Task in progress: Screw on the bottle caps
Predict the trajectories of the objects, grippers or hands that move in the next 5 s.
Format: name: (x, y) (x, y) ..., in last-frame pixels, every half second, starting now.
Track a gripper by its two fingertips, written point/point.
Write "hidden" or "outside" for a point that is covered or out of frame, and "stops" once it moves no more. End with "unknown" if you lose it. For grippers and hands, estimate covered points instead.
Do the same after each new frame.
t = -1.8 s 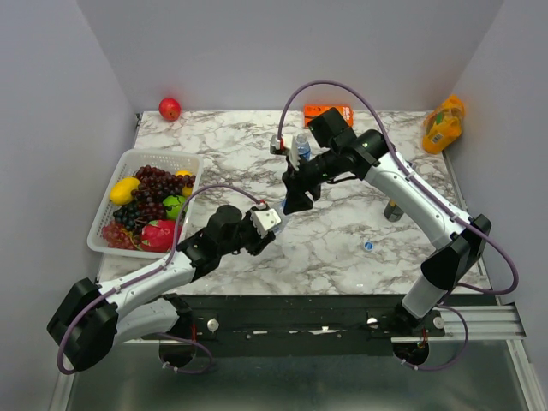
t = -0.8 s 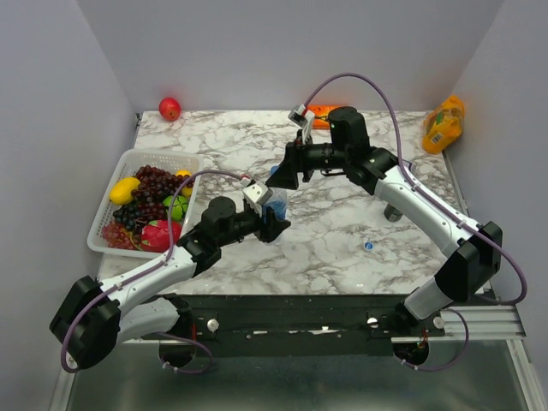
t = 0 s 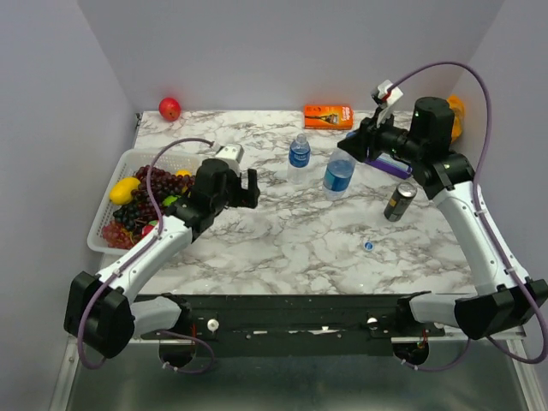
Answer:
water bottle with light blue label: (340, 170) (357, 163) stops
water bottle with dark blue label: (299, 158) (299, 158) (299, 158) (299, 158) (299, 158) (299, 158) (299, 158) (299, 158) (296, 159) (289, 154) (287, 152)
robot's left gripper: (233, 187)/(260, 192) (212, 159)/(241, 163) (215, 154)/(243, 158) (216, 157)/(243, 161) (216, 158)/(244, 162) (219, 158)/(246, 163) (230, 169)/(255, 179) (225, 156)/(250, 169) (236, 161)/(259, 173) (267, 162)/(283, 181) (278, 160)/(291, 176)
robot's right gripper: (338, 143)/(345, 137) (354, 138)/(362, 133) (355, 142)/(362, 137) (354, 139)/(361, 135) (351, 143)/(361, 137) (348, 145)/(365, 135) (323, 133)/(341, 115) (293, 142)/(307, 125) (294, 135)/(295, 135) (289, 129)/(291, 126) (287, 127)/(288, 124)

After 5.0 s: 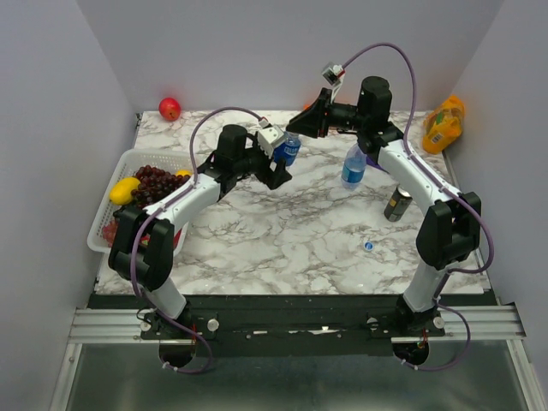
water bottle with dark blue label: (287, 152) (284, 155) (278, 170) (275, 178) (275, 180) (275, 180) (275, 180) (275, 180) (273, 187) (290, 209) (294, 218)
small blue bottle cap: (368, 246) (368, 246) (368, 246) (368, 246) (368, 246) (368, 246) (368, 246) hidden hidden (328, 205) (318, 202)
robot's left gripper: (278, 160)/(291, 176) (279, 165)/(288, 177) (268, 182)/(276, 196) (266, 189)/(273, 202) (266, 189)/(273, 202) (266, 191)/(274, 204) (266, 190)/(274, 203) (267, 190)/(275, 203) (266, 192)/(274, 205) (290, 213)/(294, 230) (296, 217)/(299, 235)
robot's right gripper: (287, 127)/(288, 124) (295, 126)/(299, 119) (349, 198)/(349, 181) (370, 244)/(361, 227) (373, 250)/(363, 236) (371, 251)/(364, 239) (370, 251)/(364, 241) (370, 252)/(364, 243) (364, 228)/(360, 220) (331, 208)/(329, 198) (315, 207)/(314, 198)

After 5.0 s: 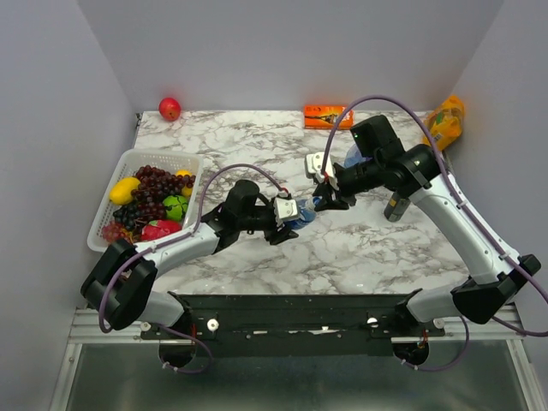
small blue bottle cap: (317, 201) (314, 206) (310, 210) (308, 210) (306, 210) hidden hidden (304, 200) stops
robot's right gripper: (314, 208)/(313, 198) (312, 212)/(311, 202) (310, 218)/(307, 208) (308, 217)/(306, 207) (305, 218)/(304, 208) (303, 221)/(305, 201) (305, 224)/(308, 195) (309, 208)/(314, 180) (299, 198)/(300, 185) (297, 201)/(297, 188) (293, 199)/(296, 179)

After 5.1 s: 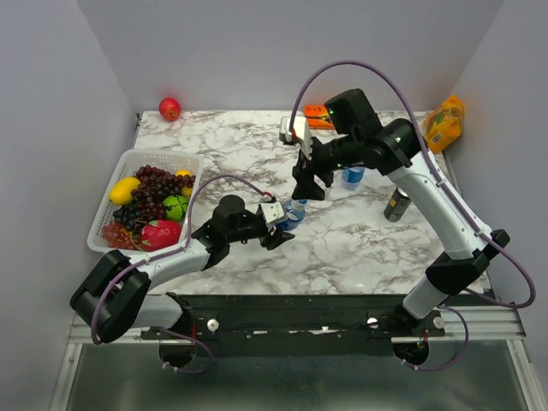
small blue bottle cap: (302, 200) (302, 198) (300, 195) (300, 195) (301, 195) (297, 194) hidden hidden (294, 186) (298, 187) (301, 195)
robot's right gripper: (292, 197)/(295, 173) (304, 215)/(302, 182) (301, 221)/(297, 187) (299, 207)/(300, 174) (303, 209)/(300, 177) (301, 225)/(294, 194) (302, 223)/(297, 191) (304, 222)/(299, 190) (307, 222)/(305, 191) (315, 199)/(316, 167) (304, 204)/(294, 172)

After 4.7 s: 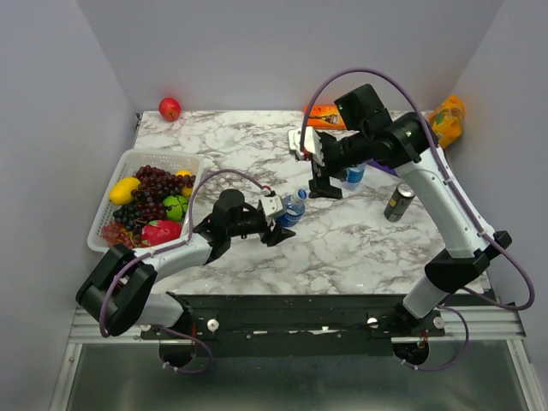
water bottle with dark blue label: (288, 214) (288, 214) (288, 214) (288, 214) (287, 214) (285, 213) (282, 214) (279, 215) (277, 212) (278, 210) (284, 216)
robot's left gripper: (290, 217)/(296, 233) (290, 219)/(295, 235) (291, 217)/(296, 233) (291, 216)/(296, 233) (287, 212)/(291, 229) (284, 213)/(290, 229) (276, 218)/(284, 232) (274, 219)/(283, 233) (270, 211)/(280, 225) (271, 206)/(281, 221) (286, 218)/(291, 234)
robot's right gripper: (308, 196)/(304, 162) (305, 214)/(294, 186) (303, 207)/(295, 188) (303, 203)/(298, 193) (304, 208)/(300, 198) (300, 204)/(297, 194) (291, 201)/(291, 193) (288, 202)/(289, 195) (288, 202)/(290, 195) (283, 194)/(286, 173) (316, 214)/(309, 186)

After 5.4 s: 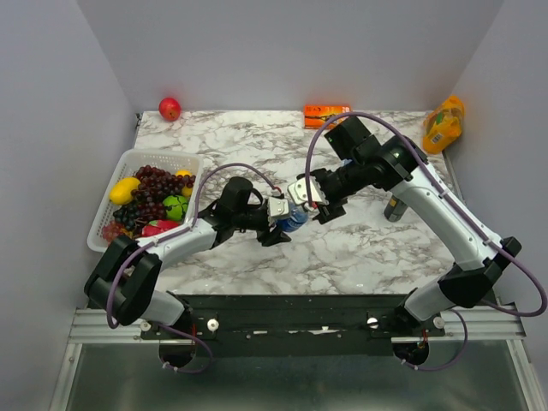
water bottle with dark blue label: (288, 221) (288, 221) (286, 221) (285, 220) (282, 215) (280, 208) stops
small blue bottle cap: hidden hidden hidden (301, 204) (298, 195) hidden hidden hidden hidden (292, 189) (289, 186)
robot's left gripper: (290, 223)/(292, 239) (289, 224)/(290, 241) (287, 222)/(289, 239) (284, 225)/(286, 241) (278, 219)/(283, 234) (274, 213)/(282, 227) (271, 214)/(279, 228) (273, 211)/(282, 225) (277, 211)/(285, 225) (283, 214)/(289, 229) (284, 212)/(290, 227)
robot's right gripper: (312, 219)/(301, 196) (308, 215)/(298, 200) (308, 211)/(301, 201) (305, 209)/(300, 200) (297, 203)/(295, 195) (293, 192)/(294, 184) (287, 190)/(290, 185) (284, 191)/(290, 181) (302, 202)/(308, 175) (294, 203)/(291, 171) (294, 216)/(287, 184)

